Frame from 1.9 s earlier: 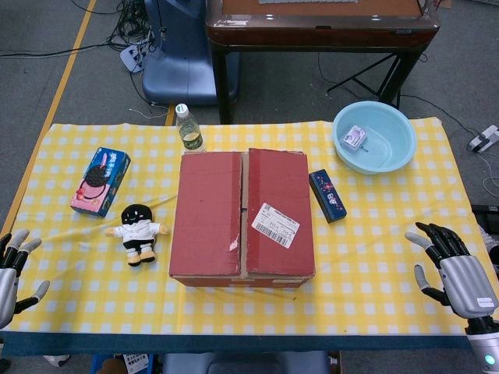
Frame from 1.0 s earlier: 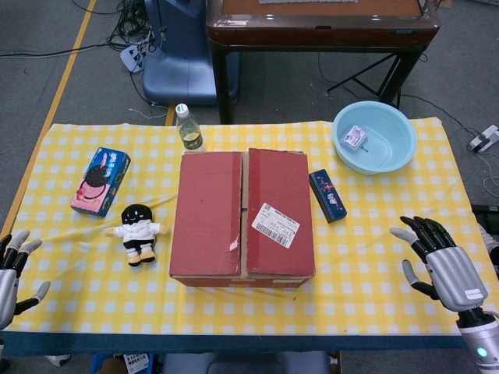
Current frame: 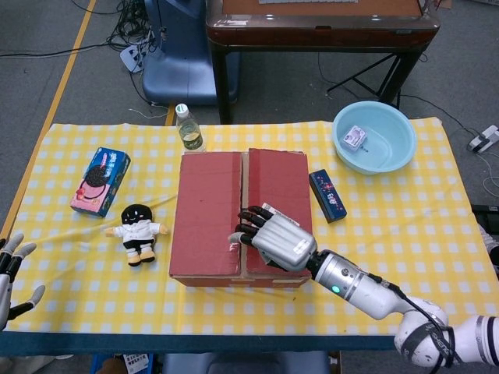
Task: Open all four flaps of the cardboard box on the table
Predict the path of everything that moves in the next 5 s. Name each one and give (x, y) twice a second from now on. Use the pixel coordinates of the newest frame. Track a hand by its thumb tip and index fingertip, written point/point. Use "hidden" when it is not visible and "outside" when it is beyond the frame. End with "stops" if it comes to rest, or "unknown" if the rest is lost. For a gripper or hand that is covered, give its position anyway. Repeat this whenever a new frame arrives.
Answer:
red cardboard box: (242, 219) (242, 219) (242, 219) (242, 218) (243, 217) (249, 216) (277, 216) (261, 219) stops
left robot hand: (43, 287)/(35, 245) (44, 288)/(37, 247) (46, 287)/(39, 246) (47, 285)/(41, 244) (48, 284)/(42, 242) (52, 282)/(47, 241) (60, 280)/(56, 238) (90, 266)/(86, 224) (150, 248)/(167, 222) (215, 263)/(232, 240) (246, 261)/(257, 238)
right robot hand: (260, 252)/(229, 239) (254, 250)/(230, 241) (256, 244)/(236, 235) (264, 234)/(241, 222) (285, 219)/(260, 201) (327, 205)/(302, 186) (369, 200)/(345, 185) (381, 220)/(356, 206) (391, 235)/(367, 221) (397, 229)/(373, 215) (406, 225)/(381, 209)

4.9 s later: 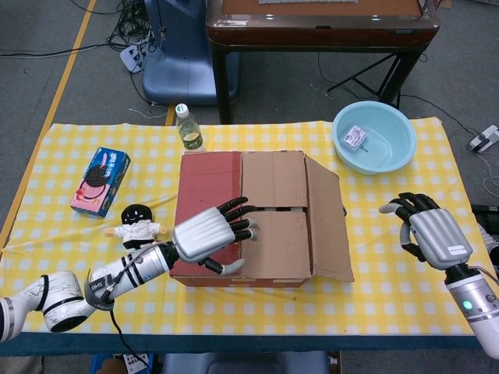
red cardboard box: (259, 220) (259, 220) (259, 220) (257, 220) (256, 219) (256, 219) (242, 217) (238, 219) stops
left robot hand: (244, 260)/(256, 238) (254, 263)/(260, 238) (249, 260)/(254, 237) (242, 255)/(246, 234) (232, 247)/(234, 224) (210, 229)/(210, 206) (182, 217)/(180, 193) (158, 209)/(155, 186) (141, 198)/(140, 177) (101, 209)/(97, 188) (77, 233)/(74, 208)
right robot hand: (405, 225)/(380, 210) (409, 222)/(384, 207) (412, 221)/(387, 207) (415, 220)/(389, 205) (418, 214)/(391, 199) (417, 209)/(389, 194) (415, 206)/(387, 192) (410, 206)/(384, 193) (389, 212)/(365, 200) (364, 215)/(345, 191) (331, 212)/(312, 178)

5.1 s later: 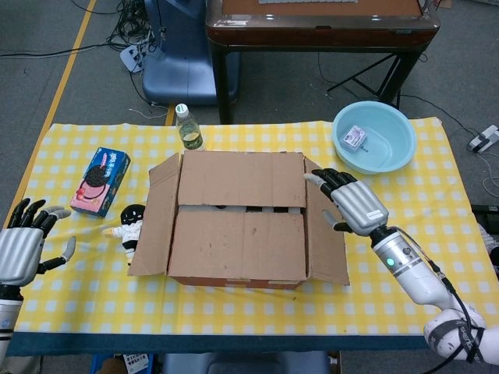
red cardboard box: (240, 221) (240, 221) (240, 221) (240, 220) (240, 216) (240, 205) (241, 201) stops
left robot hand: (73, 238)/(70, 213) (73, 242)/(70, 217) (72, 244)/(69, 220) (71, 246)/(68, 222) (66, 248)/(63, 223) (63, 250)/(60, 225) (66, 249)/(63, 225) (68, 251)/(66, 228) (67, 254)/(66, 232) (65, 255)/(64, 234) (65, 257)/(65, 236)
right robot hand: (324, 211)/(305, 175) (296, 212)/(278, 172) (289, 209)/(270, 165) (289, 196)/(271, 147) (297, 154)/(288, 103) (308, 131)/(308, 80) (314, 138)/(309, 91) (321, 189)/(302, 166) (316, 212)/(294, 200) (304, 217)/(286, 207) (303, 219)/(285, 210)

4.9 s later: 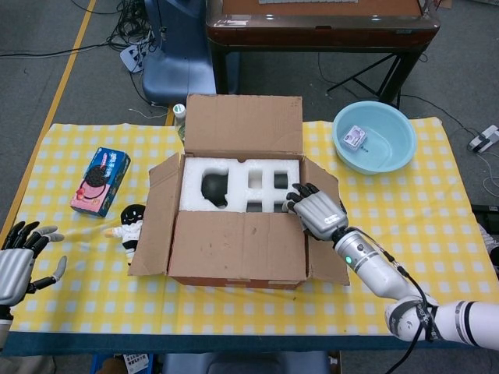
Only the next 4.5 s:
red cardboard box: (241, 201) (241, 201) (241, 207) (241, 217) (241, 217) (241, 217) (240, 233) (239, 238) stops
left robot hand: (65, 257)/(64, 237) (69, 255)/(67, 235) (73, 254)/(72, 234) (76, 254)/(75, 234) (77, 255)/(76, 234) (76, 255)/(74, 234) (74, 256)/(72, 234) (66, 255)/(62, 234) (56, 262)/(52, 239) (57, 268)/(52, 244)
right robot hand: (302, 220)/(284, 210) (310, 217)/(289, 212) (319, 216)/(293, 213) (328, 218)/(294, 214) (334, 228)/(295, 228) (331, 258)/(292, 268) (337, 258)/(296, 269) (348, 249)/(319, 245) (399, 251)/(379, 233) (408, 255)/(388, 236)

